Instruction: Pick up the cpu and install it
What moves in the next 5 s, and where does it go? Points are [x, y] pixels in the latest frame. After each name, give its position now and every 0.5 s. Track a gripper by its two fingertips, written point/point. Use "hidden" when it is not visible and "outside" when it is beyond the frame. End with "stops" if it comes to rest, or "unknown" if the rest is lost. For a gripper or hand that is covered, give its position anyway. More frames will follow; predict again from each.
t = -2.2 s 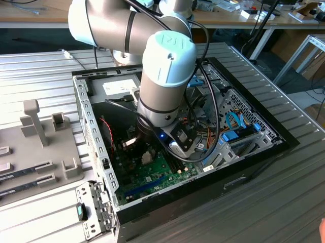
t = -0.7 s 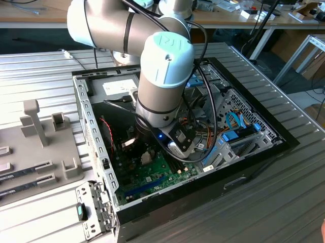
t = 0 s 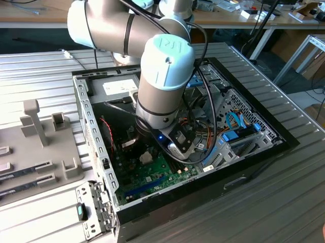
gripper: [153, 156]/[136, 162] [155, 151]/[137, 157] [152, 152]/[139, 156] [150, 152]/[143, 155] [148, 153]/[148, 153] [148, 154]/[148, 154] [148, 154]/[148, 154] [148, 154]/[148, 154] [150, 153]/[145, 154] [152, 152]/[143, 155] [156, 155]/[144, 160]

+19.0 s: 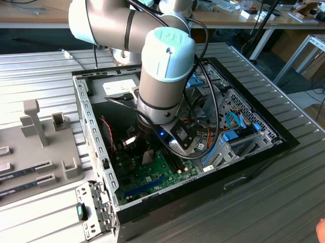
gripper: [153, 156]/[140, 160] [154, 156]/[139, 161] [154, 153]/[139, 158] [153, 153]/[147, 155] [153, 151]/[153, 151] [155, 146]/[155, 146] [155, 145]/[155, 145] [155, 145]/[155, 145] [154, 143]/[154, 143] [152, 139]/[152, 139] [150, 134]/[150, 134]

